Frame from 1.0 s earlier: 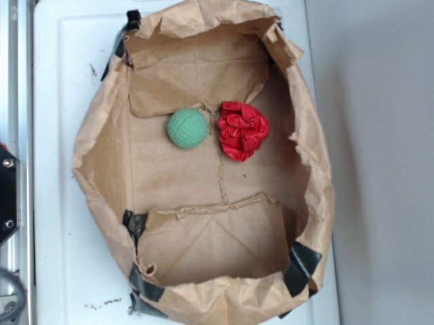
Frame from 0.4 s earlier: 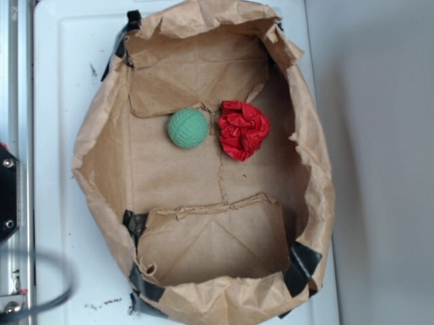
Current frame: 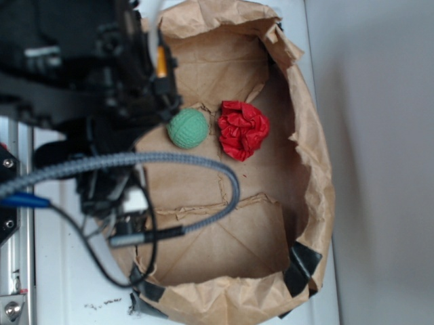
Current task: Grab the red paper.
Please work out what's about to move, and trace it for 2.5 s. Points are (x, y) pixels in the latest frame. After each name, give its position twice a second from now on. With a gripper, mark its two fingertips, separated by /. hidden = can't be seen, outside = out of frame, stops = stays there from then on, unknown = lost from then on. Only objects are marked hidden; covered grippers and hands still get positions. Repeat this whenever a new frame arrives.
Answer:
crumpled red paper: (243, 130) (243, 130) (243, 130) (247, 127) (245, 148) (241, 169)
robot gripper: (134, 202)/(136, 137) (200, 179)/(202, 121) (235, 152)/(237, 100) (245, 145)/(249, 109) (239, 164)/(246, 133) (231, 183)/(241, 155)

